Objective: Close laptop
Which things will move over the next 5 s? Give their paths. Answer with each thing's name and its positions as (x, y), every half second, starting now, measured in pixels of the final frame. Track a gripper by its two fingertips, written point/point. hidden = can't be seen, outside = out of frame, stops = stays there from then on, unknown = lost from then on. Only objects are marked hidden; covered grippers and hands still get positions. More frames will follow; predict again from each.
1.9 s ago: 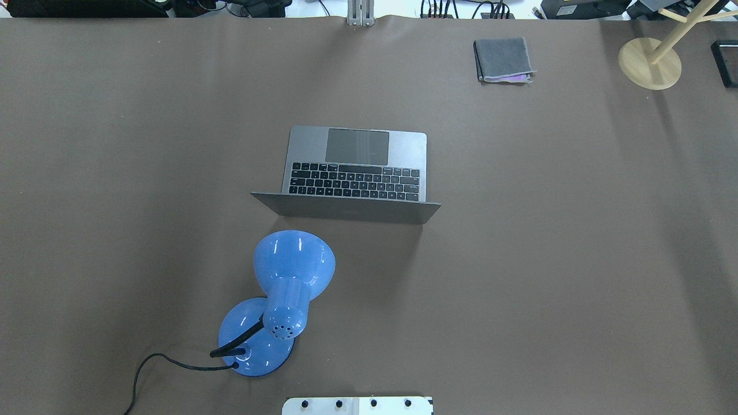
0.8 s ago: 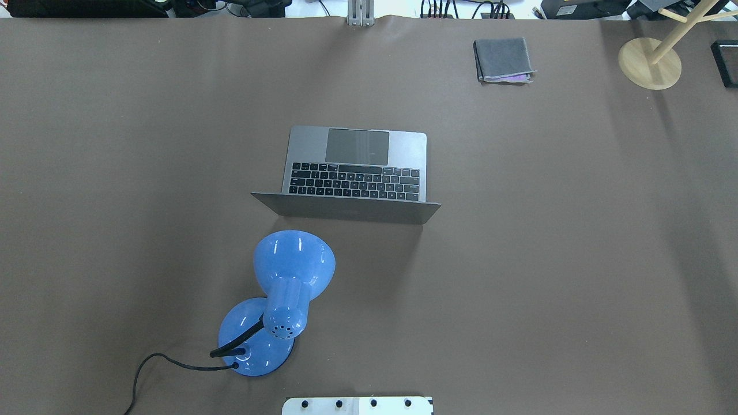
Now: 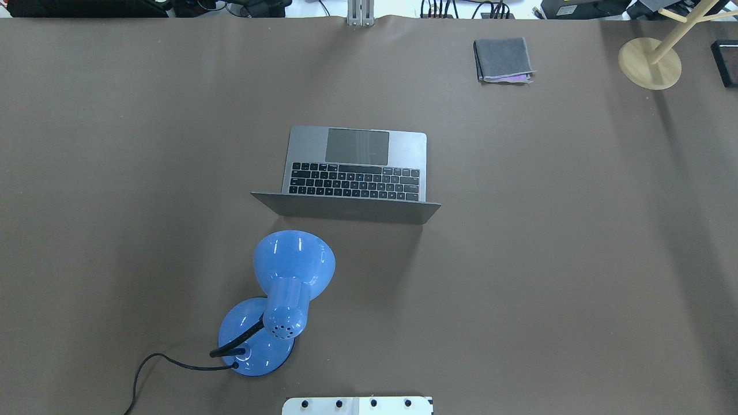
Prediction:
robot's left gripper: outside outside outside/(8, 147) (84, 174)/(103, 191) (158, 218)/(173, 230) (222, 250)/(222, 250) (260, 250)/(260, 250) (281, 244)/(281, 244) (279, 234)/(279, 234) (270, 210)/(270, 210) (267, 178)/(267, 178)
robot's right gripper: outside outside (701, 191)/(735, 190) (603, 210)/(634, 214) (537, 238)/(553, 240) (481, 261)/(481, 261) (405, 266)/(405, 266) (402, 253)/(402, 253) (418, 233)/(418, 233) (427, 213)/(427, 213) (424, 196)/(424, 196)

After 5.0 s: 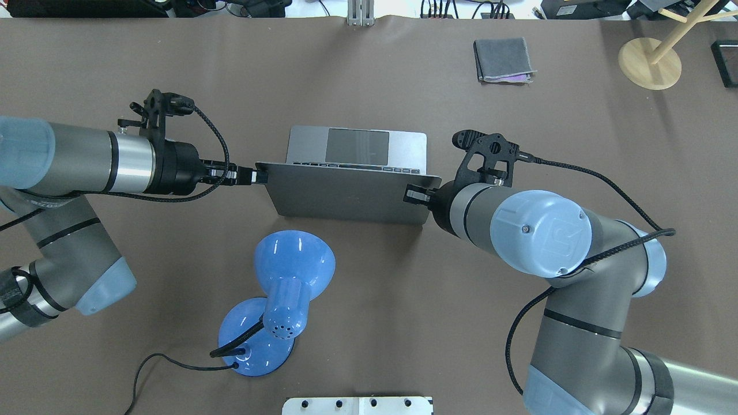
robot's left gripper: (267, 178)/(267, 178) (269, 161)/(269, 161) (284, 144)/(284, 144) (291, 131)/(291, 131) (293, 123)/(293, 123) (287, 123)/(287, 123) (285, 129)/(285, 129) (286, 125)/(286, 125) (232, 113)/(236, 113) (111, 85)/(151, 98) outside/(8, 92)
robot's right gripper: (424, 195)/(424, 195) (424, 165)/(424, 165) (423, 145)/(423, 145) (420, 144)/(420, 144) (420, 145)/(420, 145) (426, 150)/(426, 150) (426, 151)/(426, 151) (430, 144)/(430, 144) (469, 127)/(479, 129) (546, 123)/(590, 124) (713, 147)/outside

